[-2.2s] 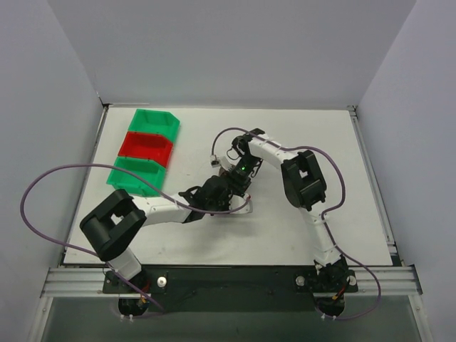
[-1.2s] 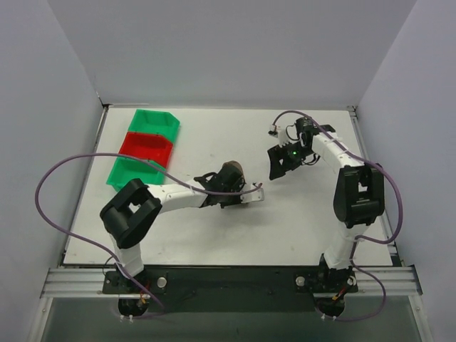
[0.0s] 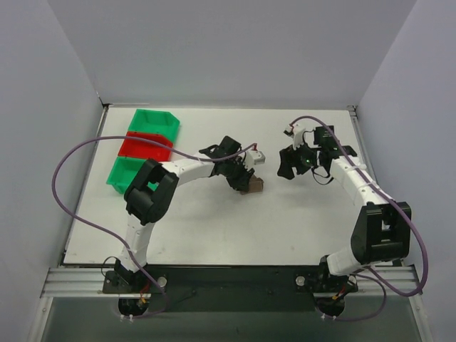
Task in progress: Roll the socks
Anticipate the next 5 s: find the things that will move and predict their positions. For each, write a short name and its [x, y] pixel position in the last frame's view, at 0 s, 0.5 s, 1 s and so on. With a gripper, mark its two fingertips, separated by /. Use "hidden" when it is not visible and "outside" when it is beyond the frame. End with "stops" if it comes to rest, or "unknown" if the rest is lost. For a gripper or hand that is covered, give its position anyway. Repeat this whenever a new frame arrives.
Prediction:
robot's left gripper: [246, 188]/[248, 191] [247, 187]/[249, 190] [248, 187]/[250, 190] [248, 187]/[250, 189] [248, 187]/[250, 189] [248, 187]/[250, 189] [248, 187]/[250, 189] [246, 184]/[250, 190] [241, 181]/[246, 189] [233, 174]/[241, 189] [233, 178]/[239, 191]
robot's right gripper: [278, 174]/[288, 167] [269, 191]/[276, 181] [259, 199]/[264, 186] [257, 199]/[260, 185] [257, 194]/[259, 181] [256, 187]/[257, 181] [256, 187]/[256, 184] [255, 188]/[255, 185] [252, 190]/[252, 187] [248, 202]/[248, 202] [250, 201]/[250, 200]

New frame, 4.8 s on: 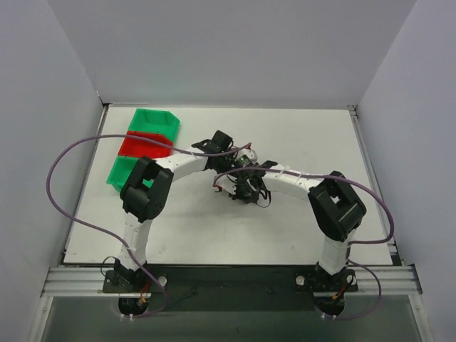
brown socks: hidden [244, 181] [246, 182] [245, 184] [244, 184] [243, 184] [241, 185] [239, 185] [238, 185] [235, 185] [231, 189]
robot's left gripper: [234, 178]/[238, 190] [235, 180]/[240, 194] [235, 181]/[241, 194] [234, 183]/[240, 196] [233, 184]/[239, 196] [232, 184]/[239, 196] [232, 184]/[239, 196] [231, 185]/[238, 198] [227, 192]/[232, 208] [224, 179]/[232, 193] [210, 172]/[217, 183]
robot's right gripper: [247, 202]/[247, 202] [257, 191]/[260, 183] [269, 171]/[275, 169] [256, 171]/[263, 172] [244, 177]/[251, 177] [245, 187]/[249, 188] [241, 190]/[244, 191] [239, 194]/[240, 194] [239, 191]/[240, 191] [238, 190]/[239, 190] [237, 200]/[238, 199]

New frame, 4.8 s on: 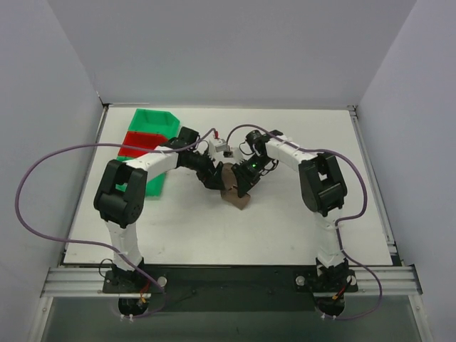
brown socks: [233, 187] [226, 193] [229, 192] [229, 193] [231, 193] [231, 193] [229, 194] stops
robot's left gripper: [218, 178]/[225, 189] [200, 171]/[210, 182] [201, 170]/[215, 180] [214, 166]/[227, 178] [215, 165]/[225, 175] [219, 158]/[229, 169] [216, 157]/[229, 171] [214, 160]/[228, 173] [199, 142]/[216, 151] [172, 129]/[190, 143] [202, 181]/[208, 206]
robot's right gripper: [239, 197]/[240, 196] [235, 203]/[235, 202] [236, 199]/[237, 199] [238, 202]/[238, 201] [240, 204]/[240, 204] [233, 211]/[233, 210] [230, 213]/[230, 212] [228, 216]/[228, 215] stops

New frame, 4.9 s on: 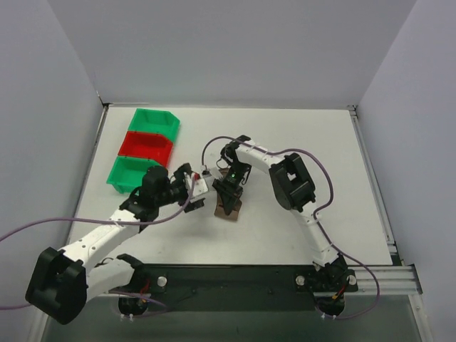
robot's left gripper: [196, 174]/[205, 198] [221, 199]/[220, 222] [227, 200]/[224, 217] [227, 199]/[224, 215] [225, 196]/[223, 214] [221, 196]/[220, 216] [212, 198]/[213, 219] [219, 200]/[218, 211] [221, 195]/[220, 213] [222, 206]/[221, 209] [221, 208]/[221, 209]

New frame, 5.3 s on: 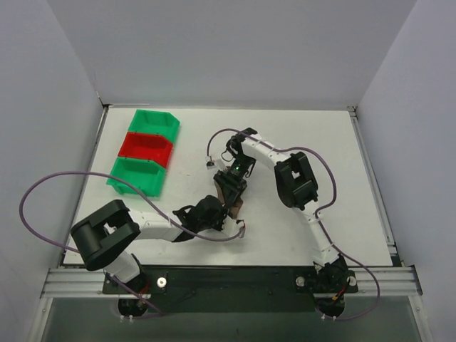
brown socks: [229, 191] [231, 187] [233, 186] [232, 187] [231, 187] [230, 187] [230, 186] [230, 184] [229, 182] [226, 180] [222, 180]
robot's left gripper: [221, 209]/[221, 210] [226, 206]/[226, 206] [226, 203]/[226, 203] [226, 200]/[227, 201] [227, 200]/[227, 200] [227, 200]/[227, 200] [227, 200]/[227, 200] [225, 198]/[228, 203] [219, 190]/[224, 201] [217, 182]/[222, 194] [183, 153]/[196, 166]
robot's right gripper: [228, 207]/[232, 205] [244, 185]/[251, 177] [278, 187]/[288, 175] [270, 210]/[275, 193] [246, 213]/[245, 197] [238, 204]/[237, 191] [237, 199]/[236, 197] [237, 199]/[237, 197] [236, 200]/[236, 198] [235, 200]/[235, 198] [232, 201]/[232, 199]

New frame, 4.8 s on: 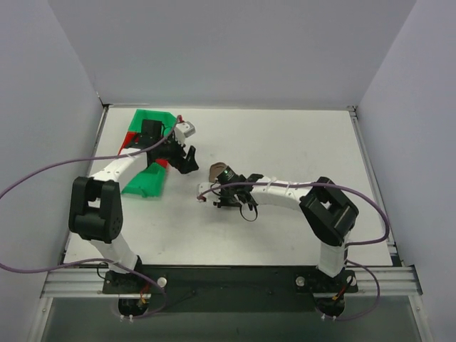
brown socks: [222, 180] hidden [222, 185] [223, 187] stops
robot's left gripper: [187, 156]/[200, 168] [173, 155]/[187, 169] [175, 164]/[186, 185] [210, 192]/[211, 216] [217, 193]/[216, 217] [224, 191]/[223, 211] [224, 200]/[223, 203] stops
robot's right gripper: [232, 201]/[232, 199] [231, 201]/[231, 199] [226, 199]/[227, 198] [226, 199]/[227, 199] [227, 205]/[227, 205] [226, 206]/[227, 205] [227, 206]/[228, 206] [227, 199]/[232, 198] [226, 178]/[233, 176] [225, 181]/[231, 180] [229, 182]/[229, 182]

